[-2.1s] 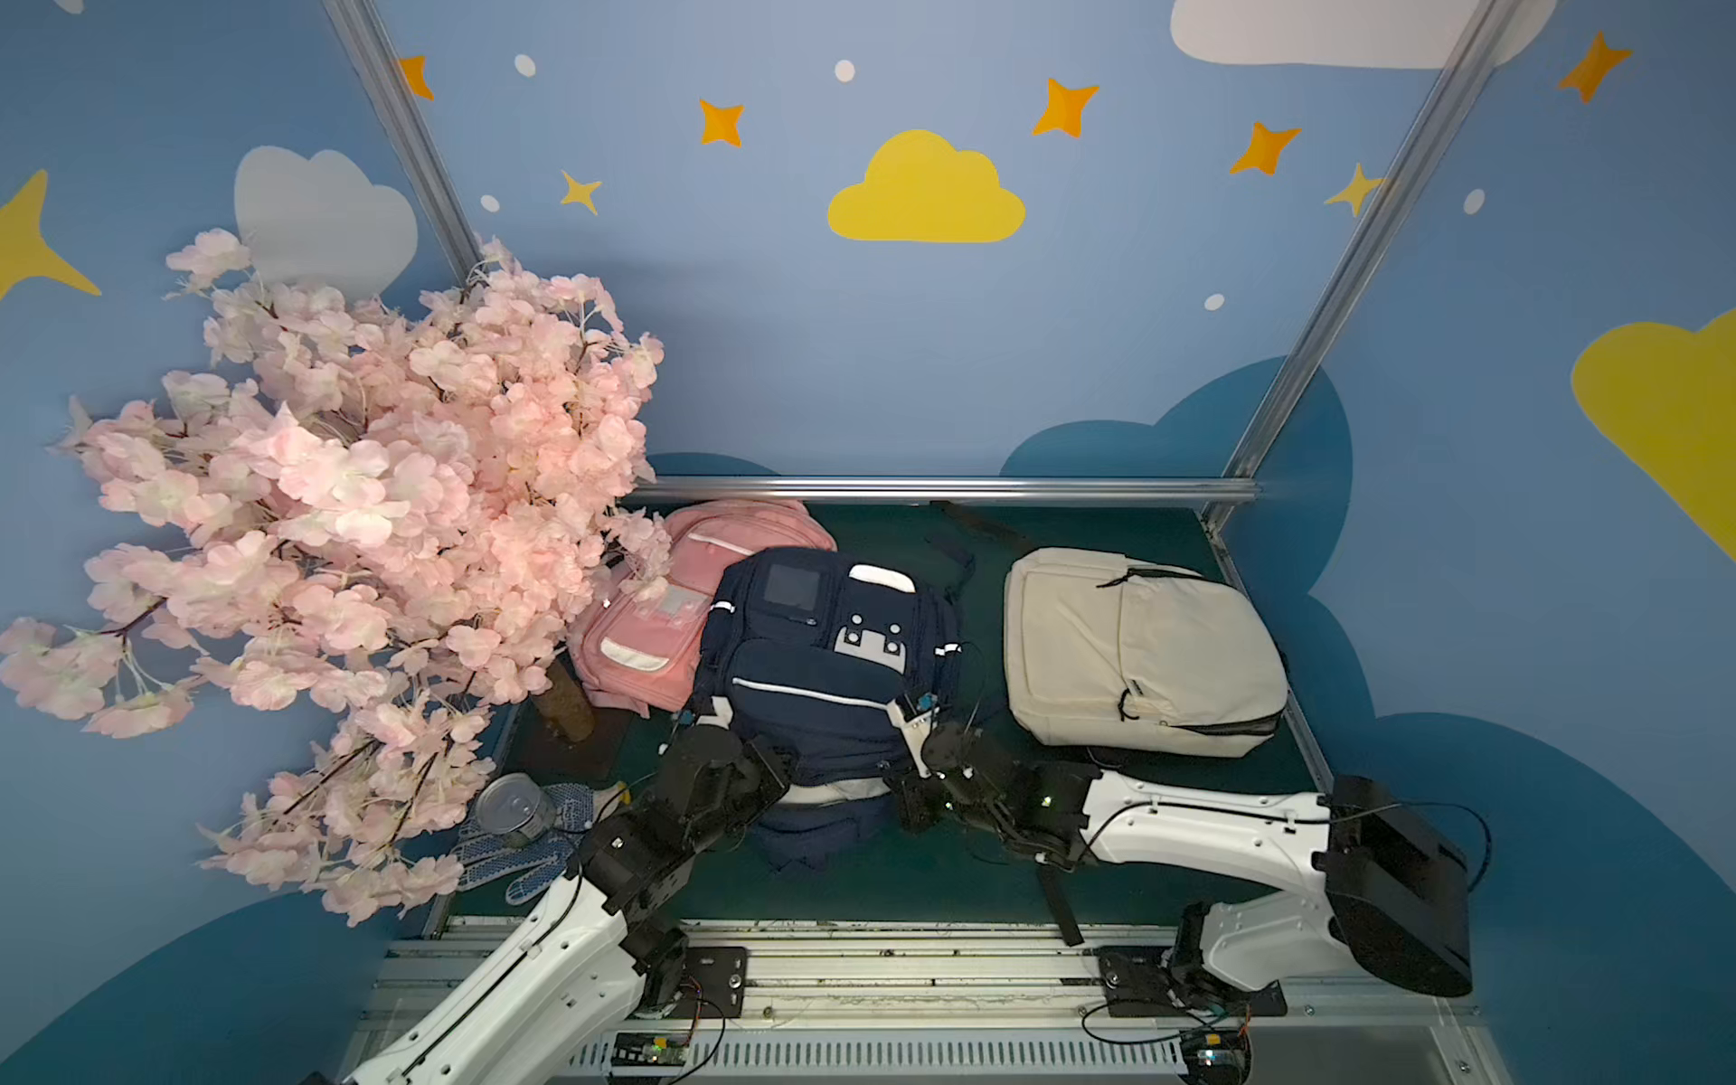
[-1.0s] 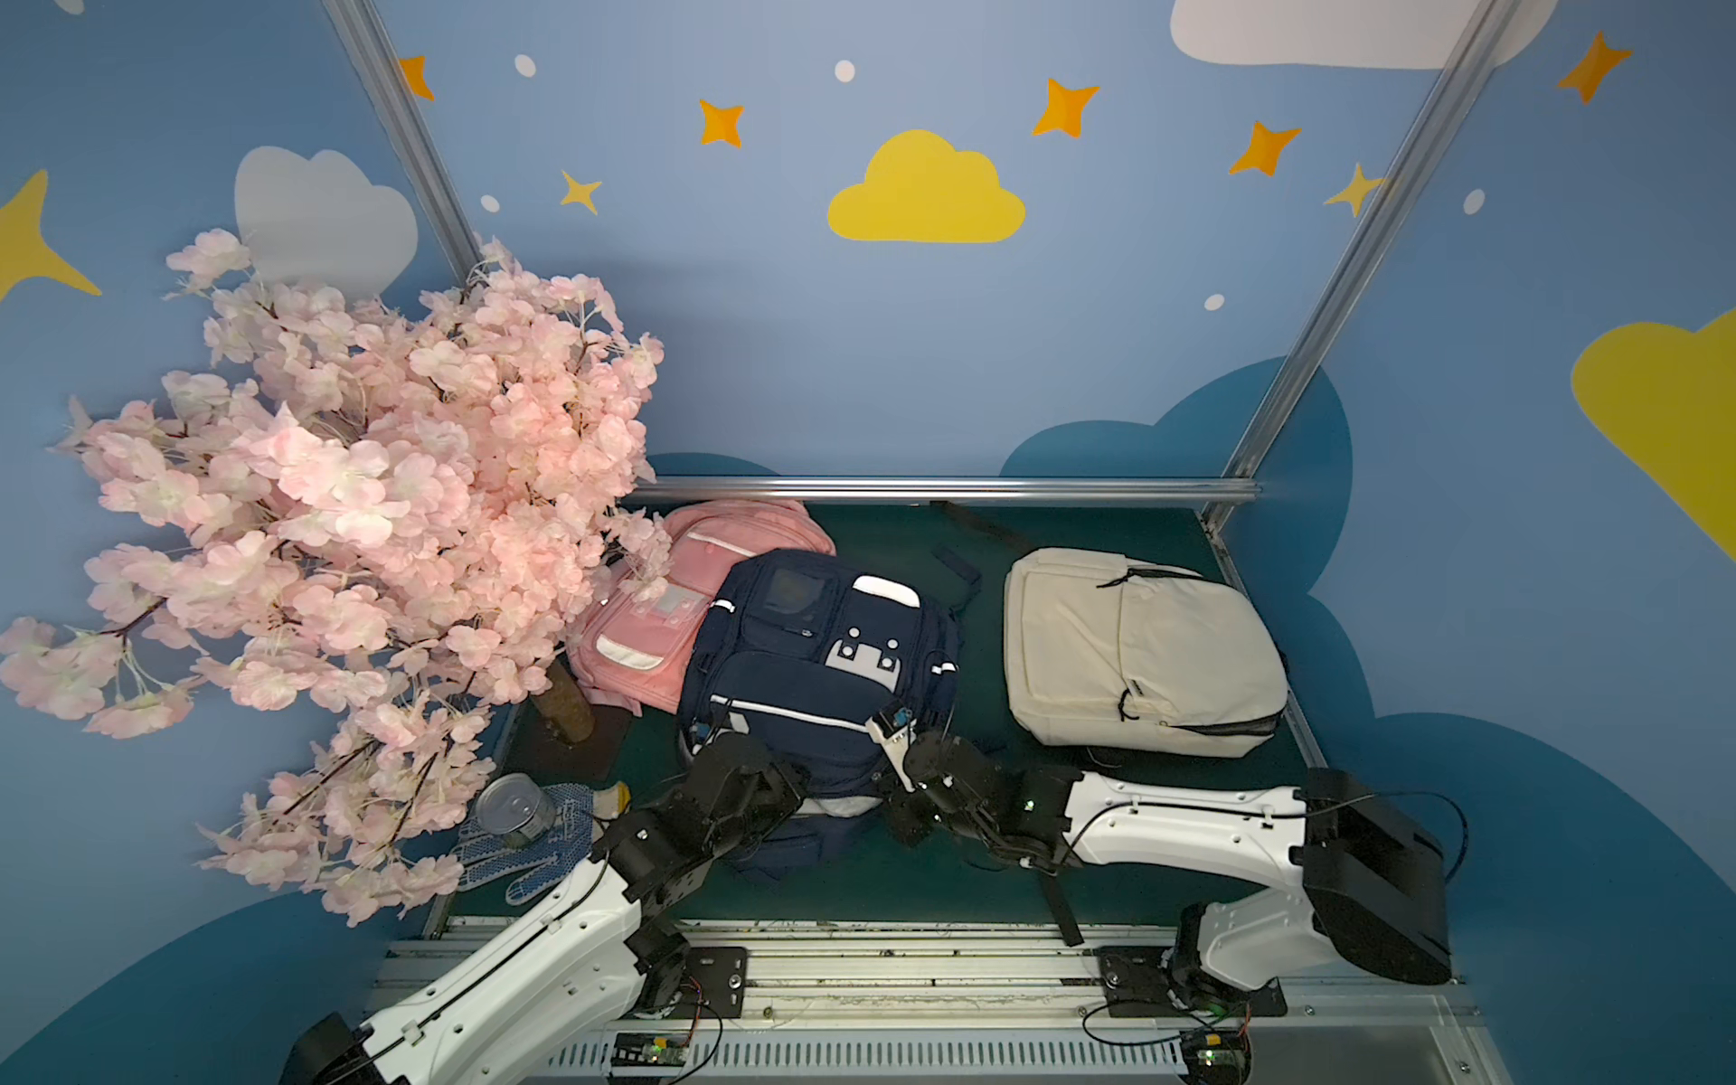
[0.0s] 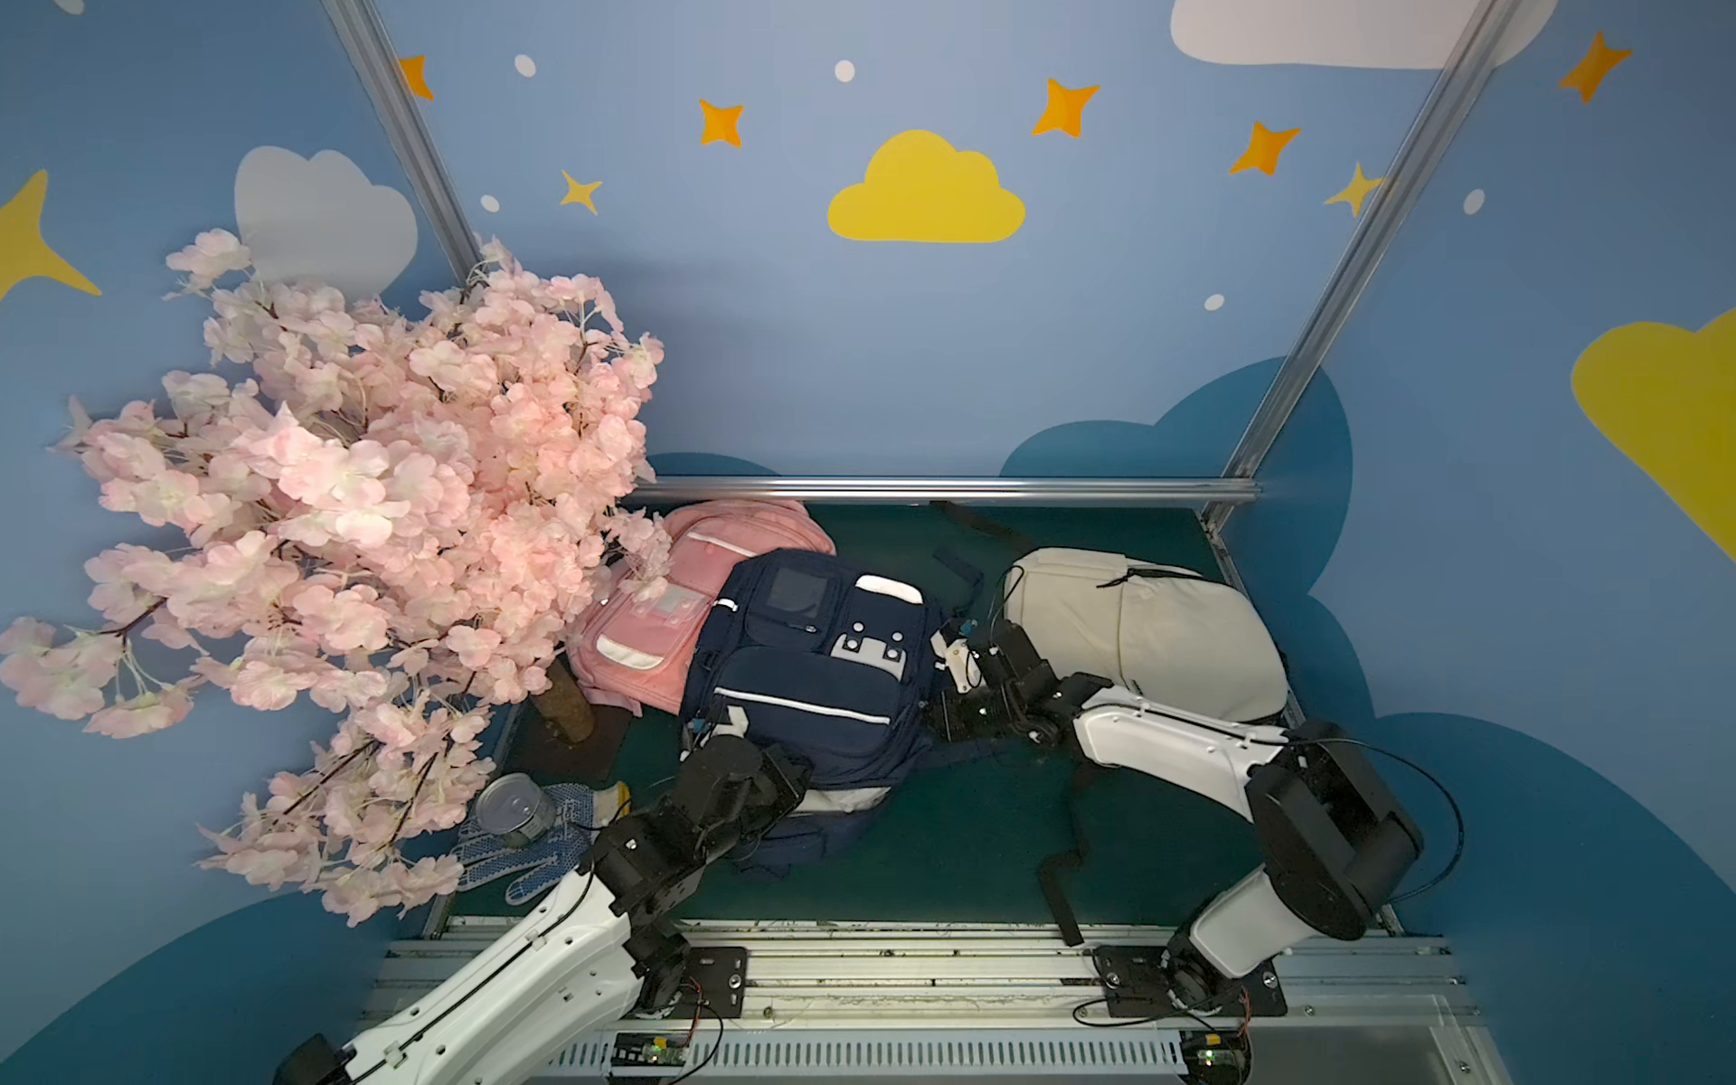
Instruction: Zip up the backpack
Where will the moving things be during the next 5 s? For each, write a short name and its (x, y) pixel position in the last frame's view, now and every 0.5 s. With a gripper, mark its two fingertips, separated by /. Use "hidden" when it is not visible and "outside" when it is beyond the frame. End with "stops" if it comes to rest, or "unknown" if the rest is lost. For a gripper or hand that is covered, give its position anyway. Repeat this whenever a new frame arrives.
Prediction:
navy blue backpack: (819, 705) (827, 705) (833, 705) (830, 705) (832, 706) (841, 711) (879, 746) (882, 746) (886, 749) (890, 737) (890, 709)
robot's left gripper: (807, 765)/(809, 764) (782, 790)/(812, 772) (722, 724)/(774, 698) (686, 761)/(736, 730) (714, 733)/(720, 729) (752, 638)/(755, 636) (734, 763)/(768, 745) (760, 729)/(772, 723) (717, 784)/(750, 768) (768, 702)/(769, 702) (797, 584)/(801, 583)
robot's right gripper: (928, 712)/(929, 712) (940, 694)/(961, 691) (962, 710)/(996, 711) (937, 697)/(969, 702) (940, 698)/(940, 699) (956, 683)/(957, 683) (1002, 737)/(1003, 737) (1005, 735)/(1005, 735) (1008, 741)/(1008, 741) (1020, 744)/(1020, 744) (962, 777)/(962, 777)

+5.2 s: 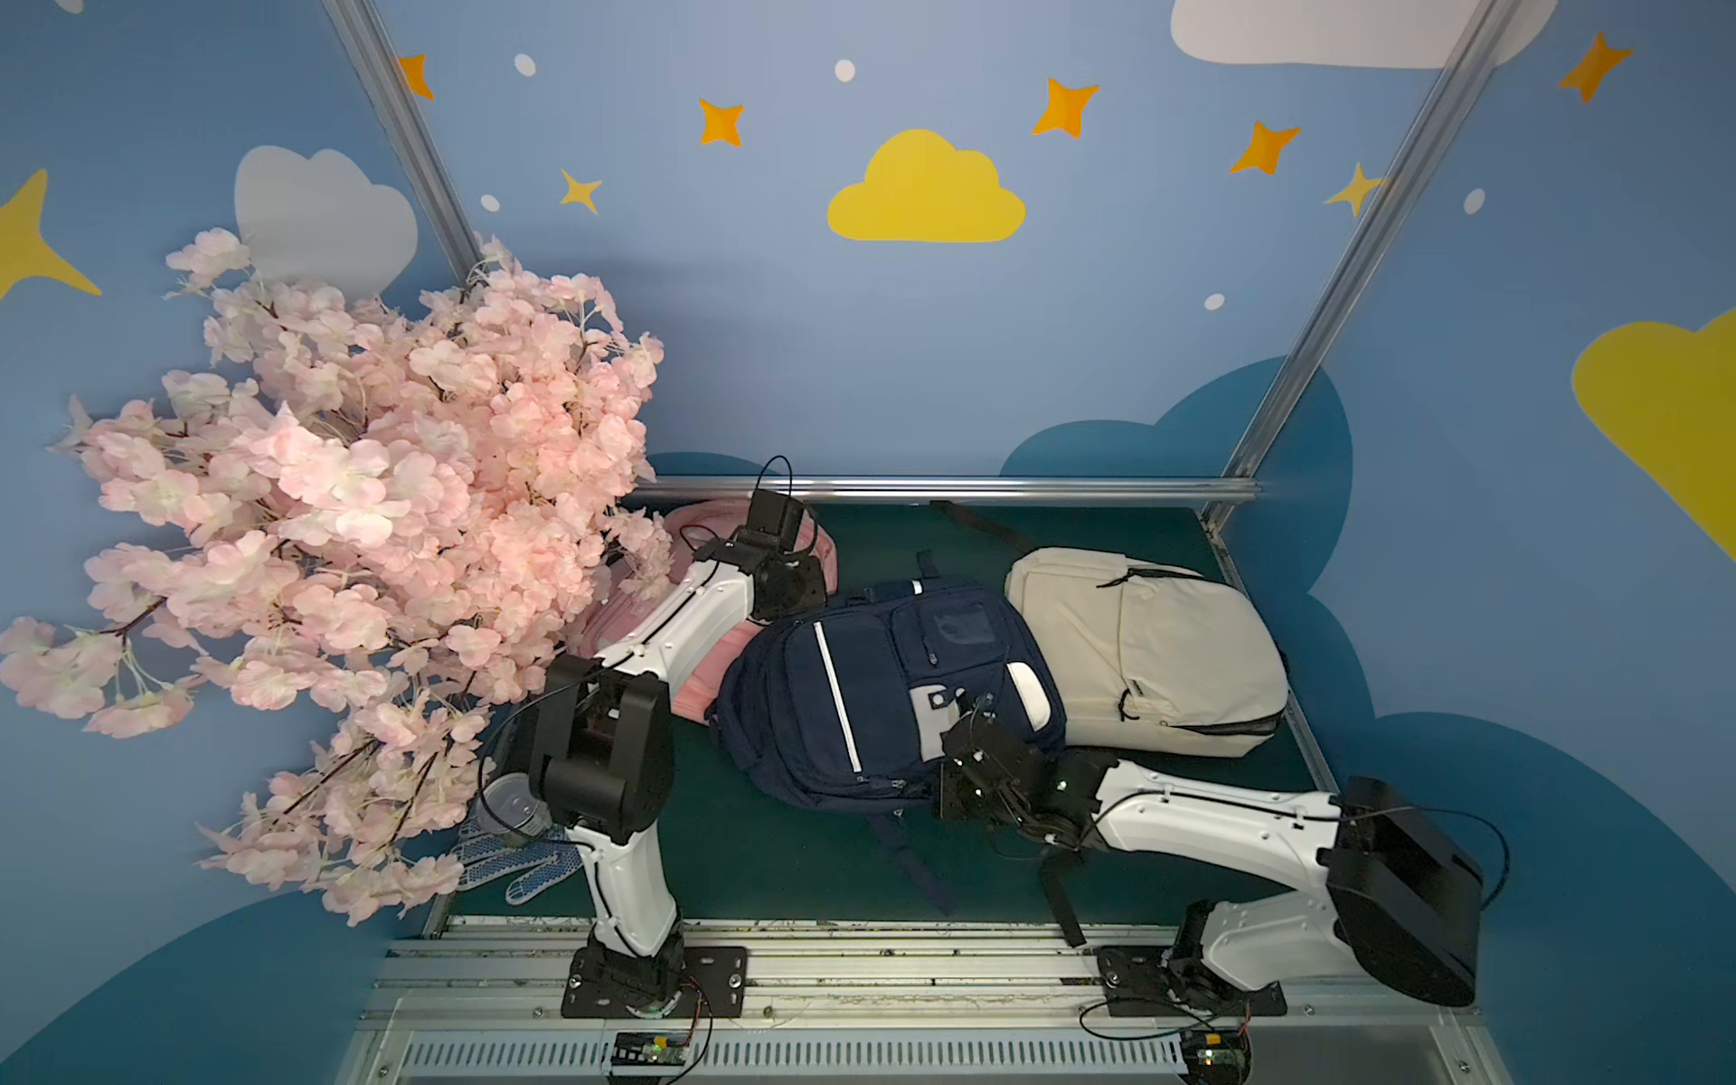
navy blue backpack: (890, 697) (885, 700) (886, 698) (897, 685) (901, 678) (892, 672) (882, 667) (880, 665) (890, 665) (901, 665) (916, 673)
robot's left gripper: (793, 599)/(821, 592) (732, 762)/(782, 742) (752, 775)/(781, 760) (767, 740)/(776, 736) (780, 718)/(817, 712) (859, 765)/(890, 782) (884, 747)/(910, 761) (886, 743)/(895, 748) (882, 742)/(884, 743) (849, 740)/(851, 741) (863, 761)/(865, 762)
robot's right gripper: (933, 787)/(934, 787) (901, 786)/(936, 769) (913, 838)/(930, 798) (918, 813)/(925, 799) (923, 786)/(924, 786) (930, 768)/(931, 767) (929, 760)/(930, 759) (923, 756)/(924, 756) (927, 749)/(927, 749) (965, 739)/(965, 738) (990, 746)/(998, 738)

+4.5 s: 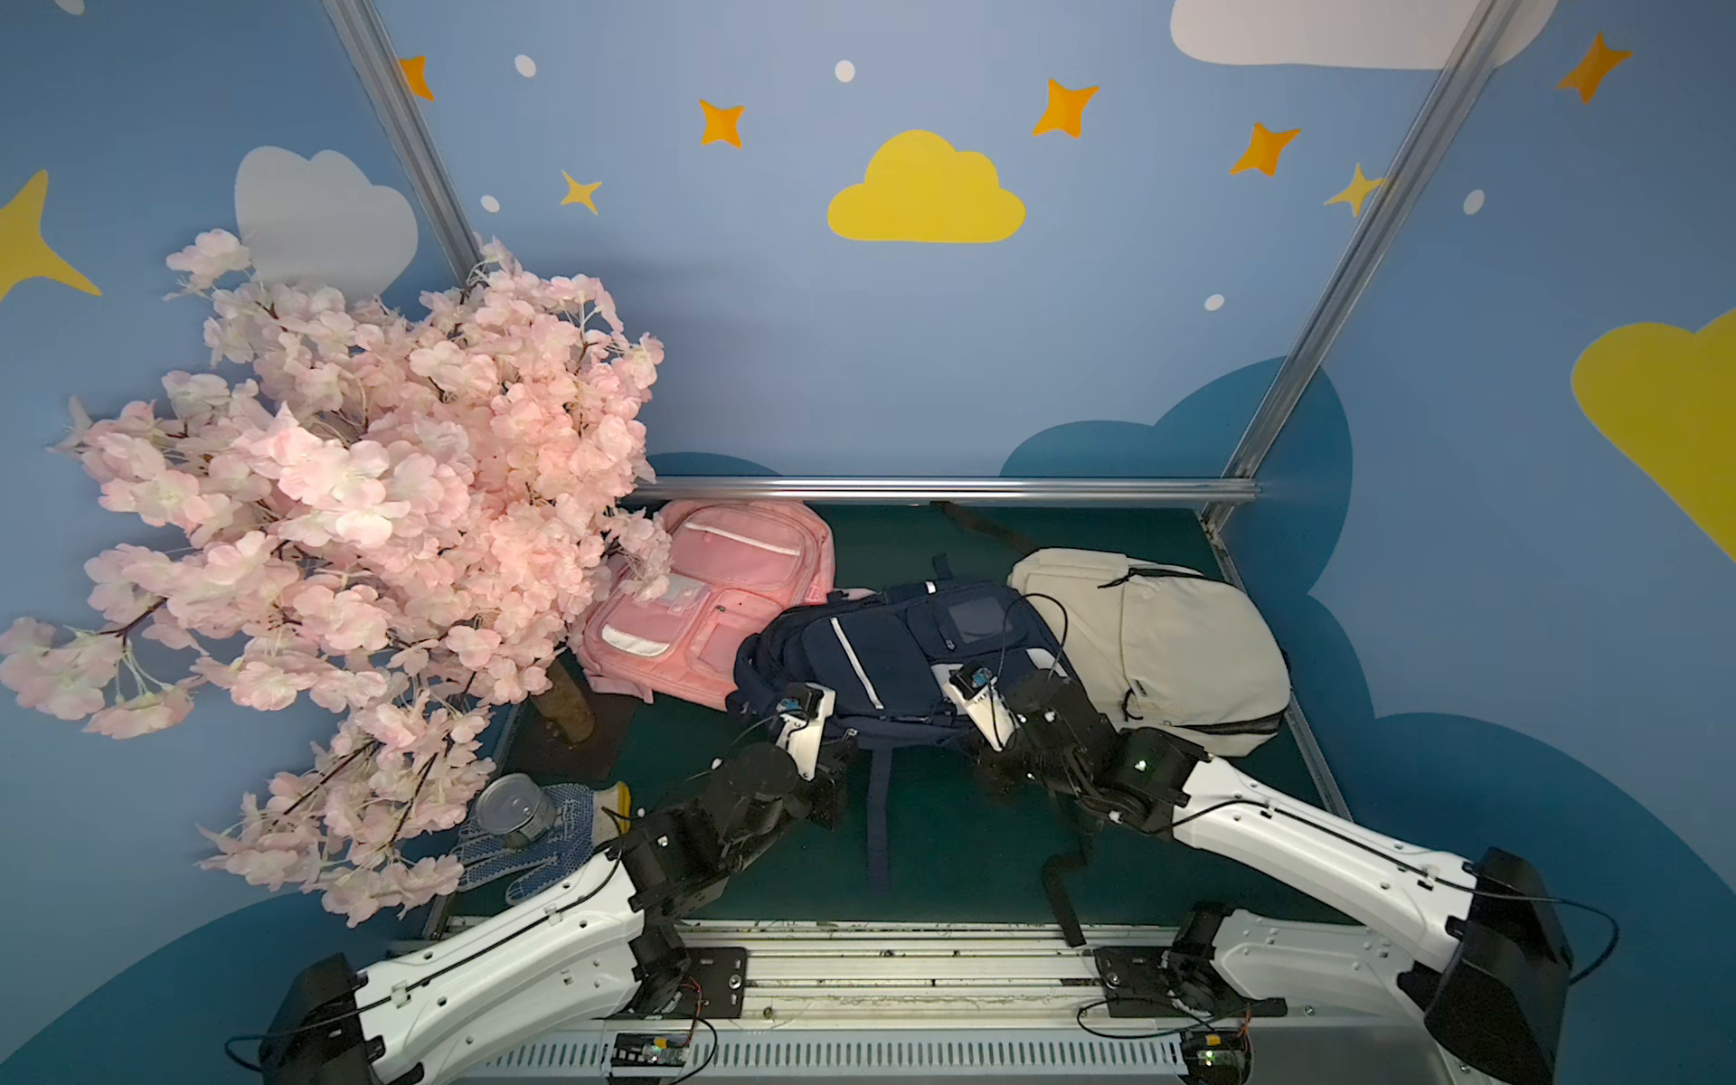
navy blue backpack: (901, 665) (916, 673) (934, 682) (940, 687) stops
robot's left gripper: (849, 740)/(851, 741) (863, 761)/(865, 762) (896, 791)/(898, 792) (889, 792)/(890, 794) (891, 798)/(892, 800) (876, 778)/(878, 780) (848, 755)/(850, 756) (872, 780)/(874, 781) (928, 797)/(930, 799) stops
robot's right gripper: (965, 739)/(965, 738) (990, 746)/(998, 738) (935, 804)/(945, 784) (937, 798)/(939, 793) (927, 793)/(943, 764) (939, 786)/(939, 785) (987, 756)/(987, 756) (984, 713)/(985, 712) (1032, 717)/(1045, 712) (988, 764)/(1009, 747) (944, 801)/(958, 781)

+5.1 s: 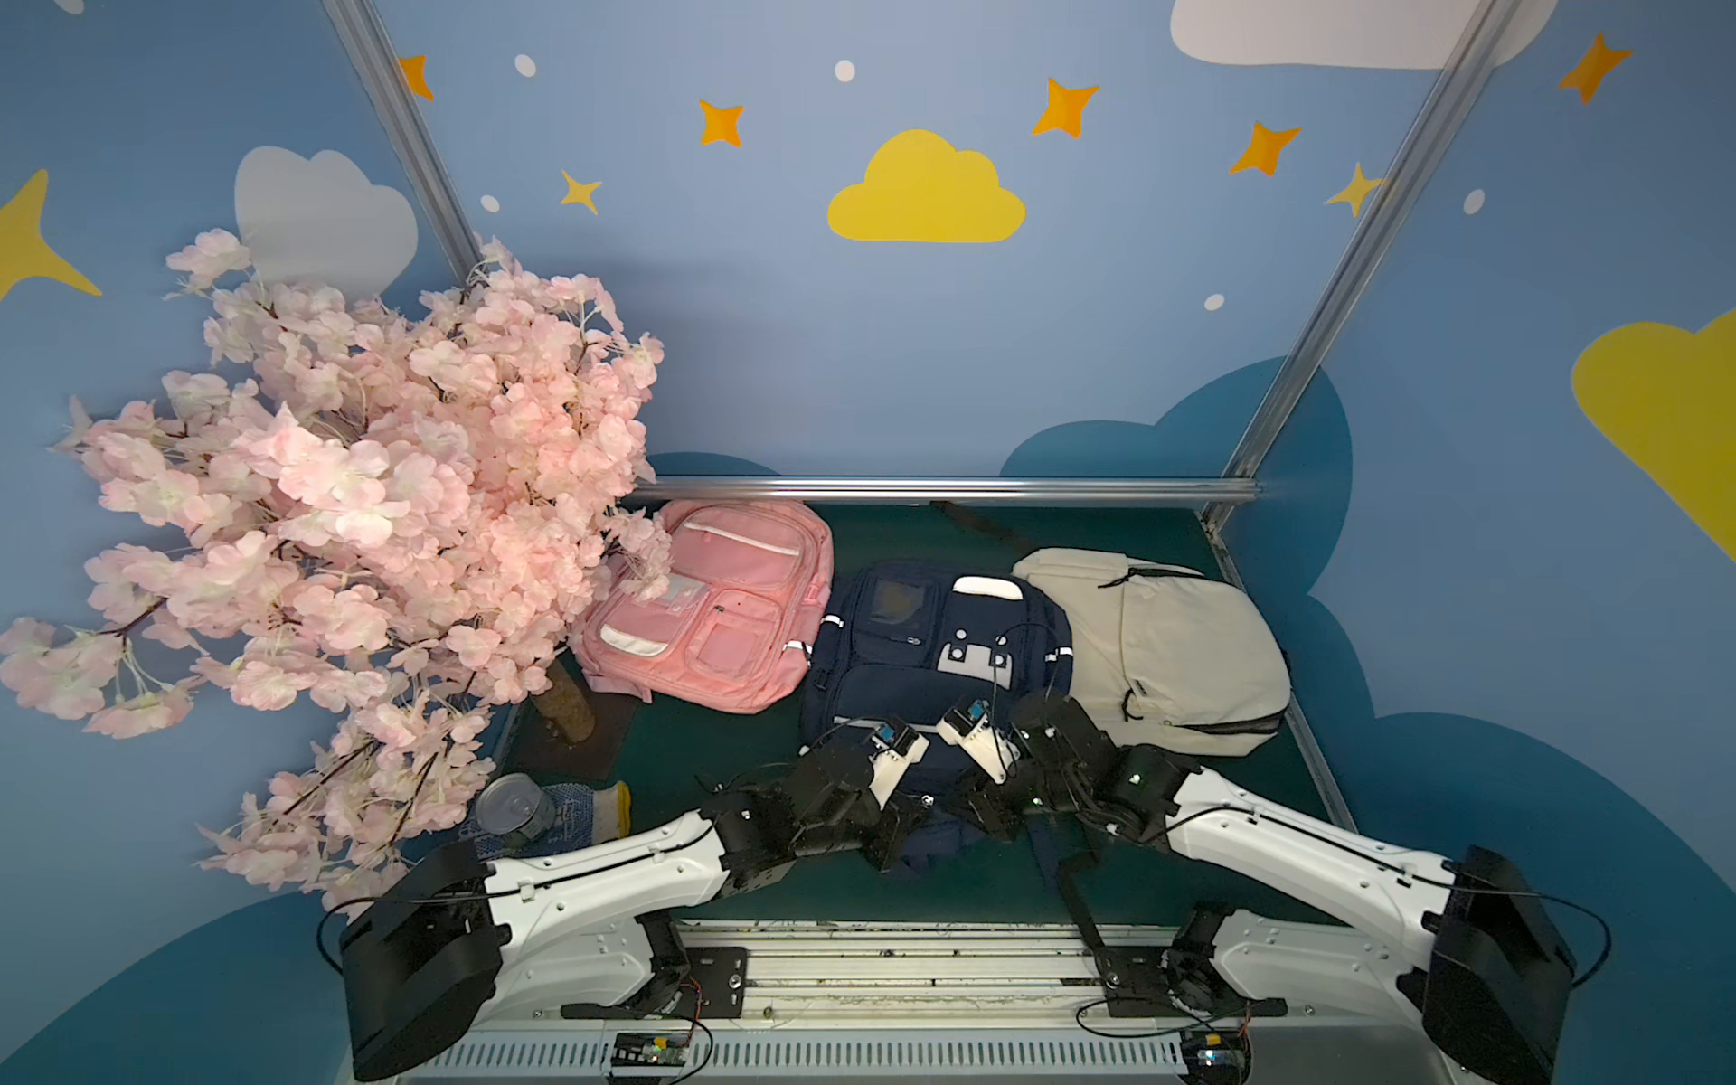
navy blue backpack: (938, 700) (933, 703) (938, 700) (947, 697) (955, 711) (953, 712) (952, 713) (955, 715) (961, 714) (969, 712) (977, 721)
robot's left gripper: (927, 810)/(929, 812) (915, 814)/(917, 815) (874, 768)/(876, 769) (865, 762)/(867, 763) (899, 791)/(901, 793) (898, 790)/(899, 791) (893, 786)/(894, 787) (893, 783)/(895, 784) (904, 800)/(906, 802) (859, 753)/(861, 754) (897, 771)/(899, 772)
robot's right gripper: (943, 805)/(956, 787) (940, 817)/(940, 817) (964, 784)/(964, 783) (998, 771)/(999, 771) (977, 792)/(997, 770) (948, 817)/(961, 802) (952, 809)/(952, 808) (953, 807)/(961, 796) (938, 809)/(938, 808) (976, 793)/(976, 792) (978, 805)/(997, 783)

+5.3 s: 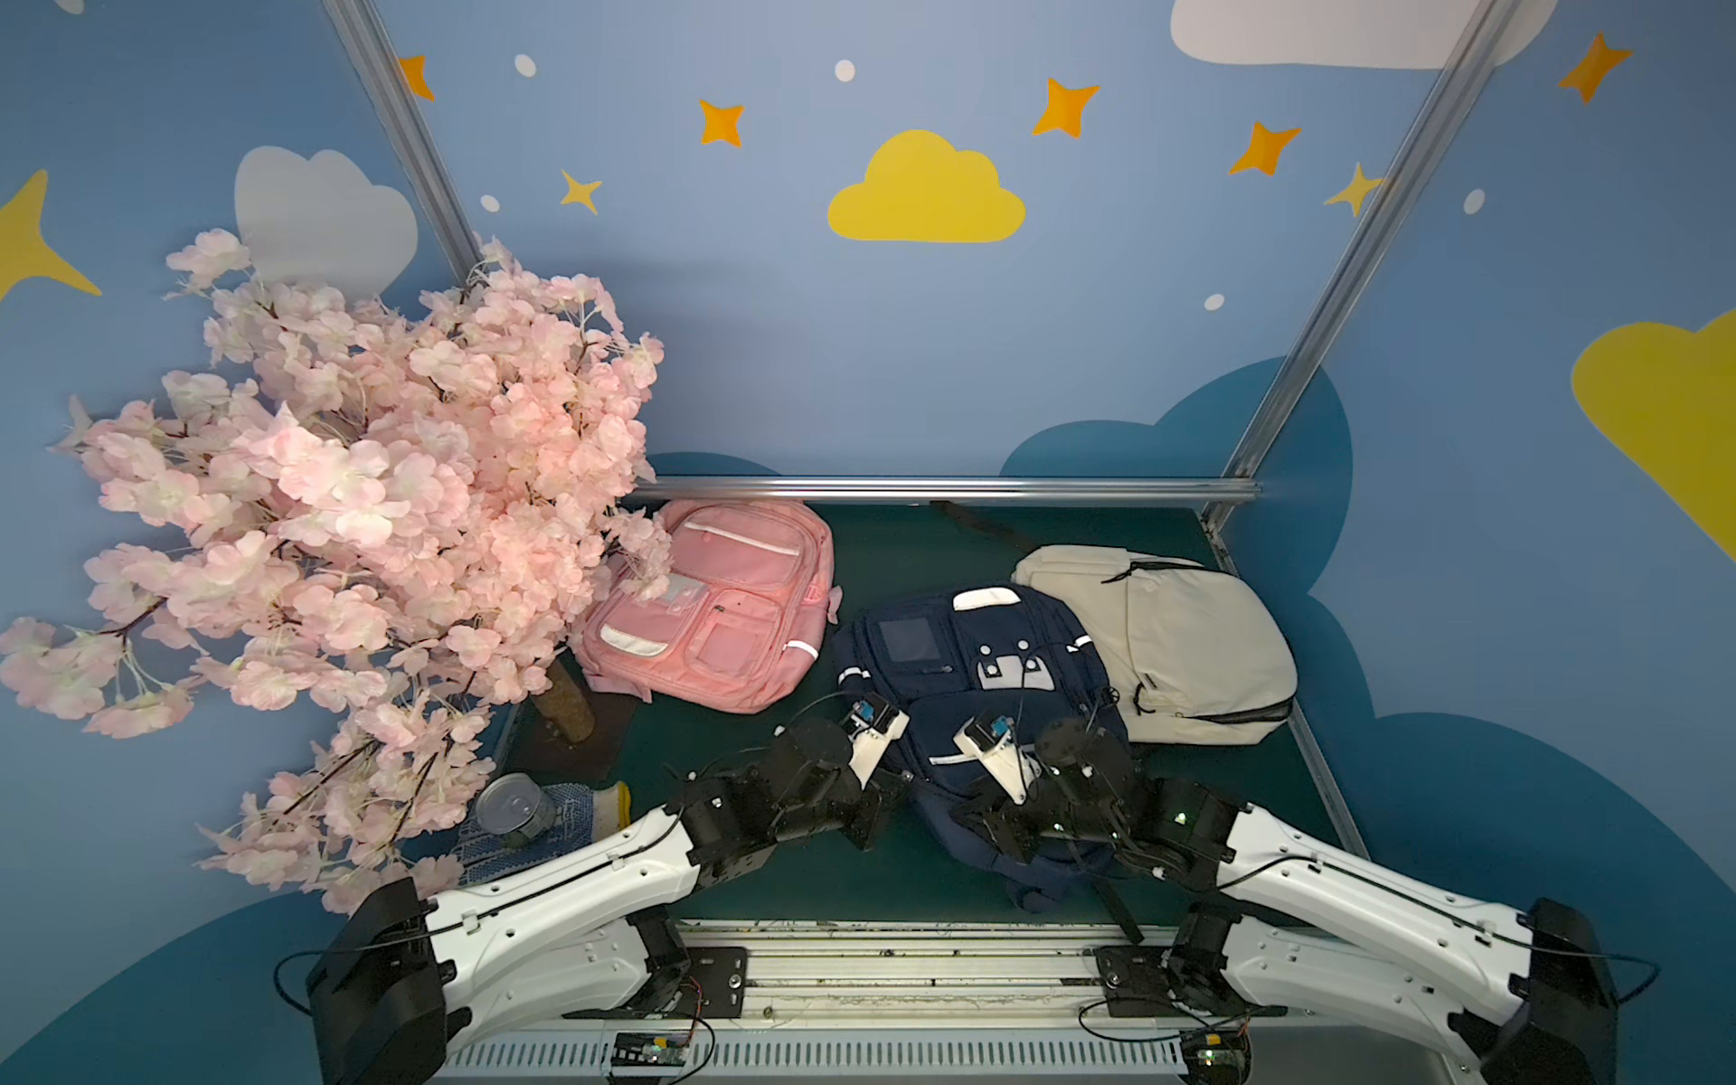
navy blue backpack: (982, 727) (980, 725) (976, 727) (974, 678) (991, 599) (988, 589) (971, 594) (953, 615) (882, 605) (885, 581) (888, 608)
robot's left gripper: (907, 784)/(909, 785) (865, 741)/(867, 742) (838, 725)/(851, 727) (804, 698)/(850, 708) (860, 701)/(919, 748) (872, 653)/(938, 699) (911, 662)/(927, 675) (851, 622)/(860, 627) (784, 539)/(792, 541) (776, 495)/(781, 496) (761, 508)/(792, 520)
robot's right gripper: (953, 816)/(969, 793) (960, 791)/(960, 790) (963, 793)/(963, 792) (977, 677)/(978, 676) (1019, 514)/(1019, 515) (1028, 454)/(1029, 454) (1022, 446)/(1023, 447) (1043, 463)/(1044, 463) (978, 496)/(979, 496) (964, 510)/(990, 517) (998, 576)/(1030, 582)

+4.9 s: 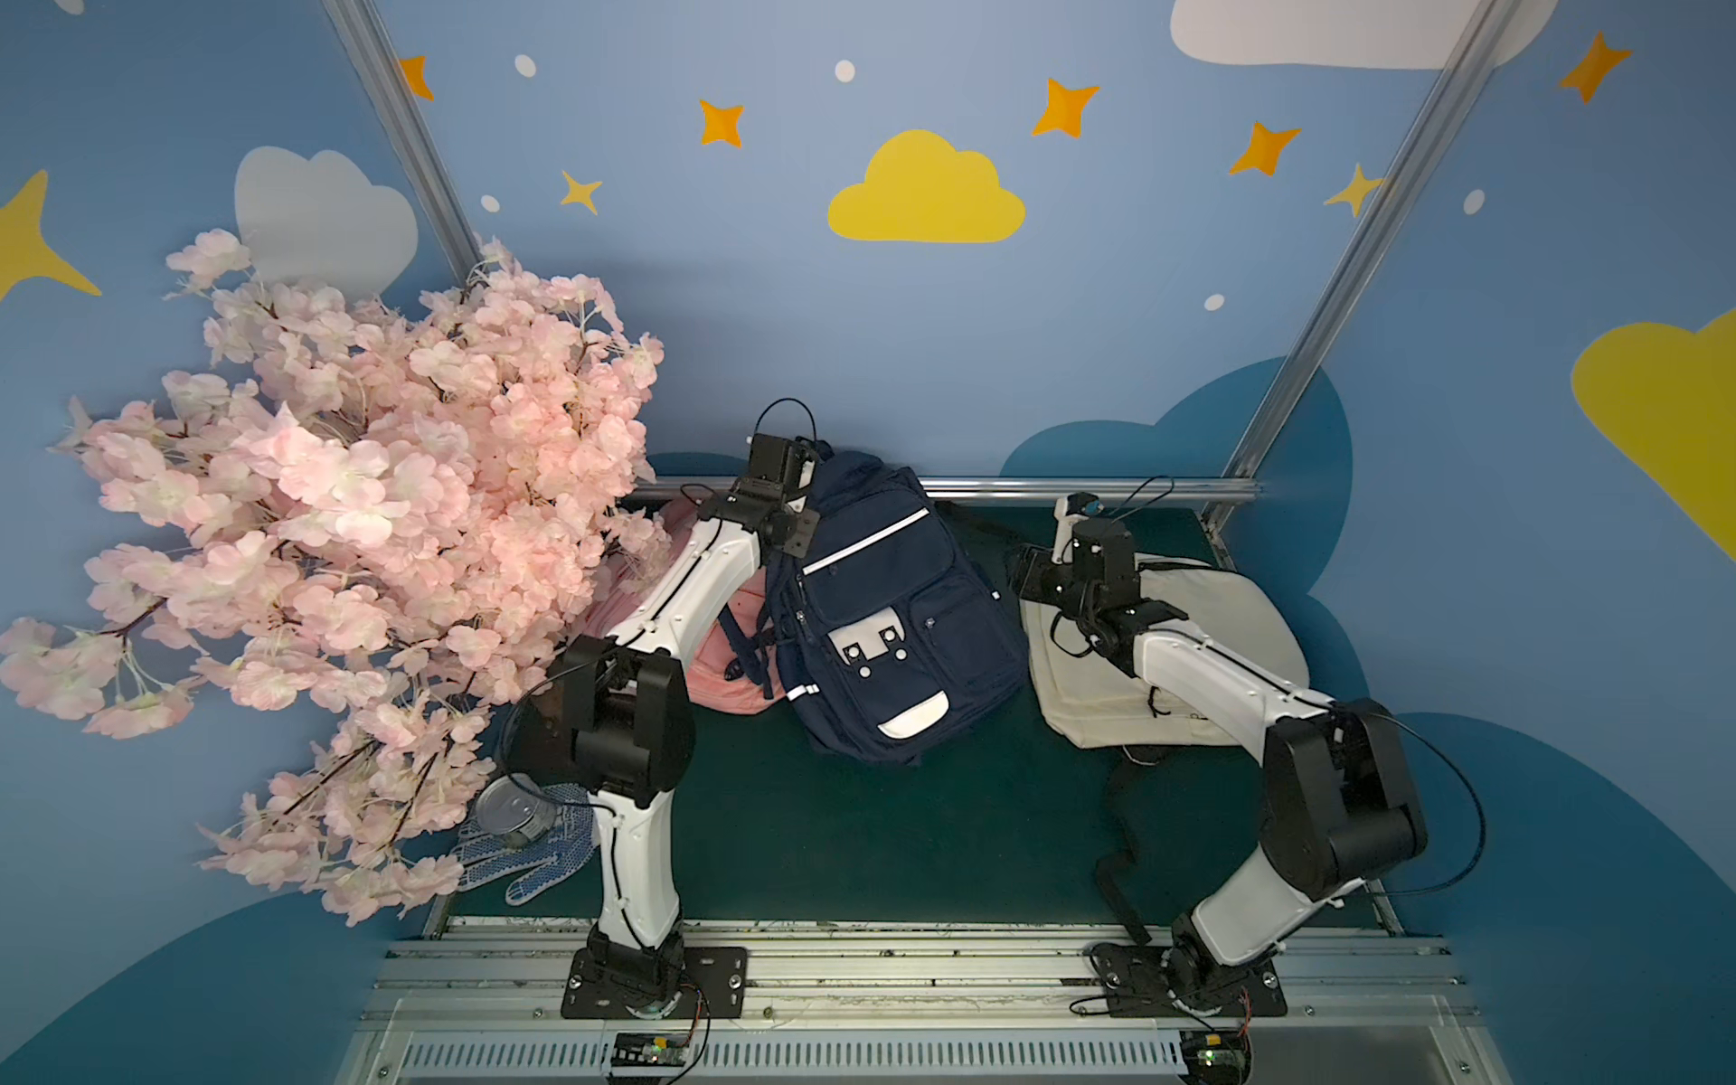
navy blue backpack: (890, 605) (882, 618) (864, 618) (830, 614) (808, 617) (795, 624) (788, 624) stops
beige backpack: (1161, 648) (1161, 648) (1161, 648) (1161, 648) (1161, 648) (1161, 648) (1156, 648) (1126, 661) (1121, 662) (1125, 664) (1038, 658)
robot's left gripper: (778, 517)/(787, 520) (759, 602)/(820, 606) (778, 702)/(814, 695) (759, 650)/(763, 650) (670, 609)/(712, 603) (752, 627)/(811, 622) (857, 682)/(911, 681) (922, 686)/(972, 688) (967, 650)/(1013, 655) (999, 655)/(999, 655) (996, 699)/(997, 699)
robot's right gripper: (1003, 556)/(1035, 563) (976, 619)/(1008, 623) (964, 635)/(984, 636) (932, 659)/(933, 660) (891, 679)/(908, 679) (1068, 634)/(1109, 648) (1053, 673)/(1091, 693) (1038, 654)/(1075, 675) (1101, 717)/(1142, 746) (1104, 735)/(1140, 770) (1078, 704)/(1107, 737)

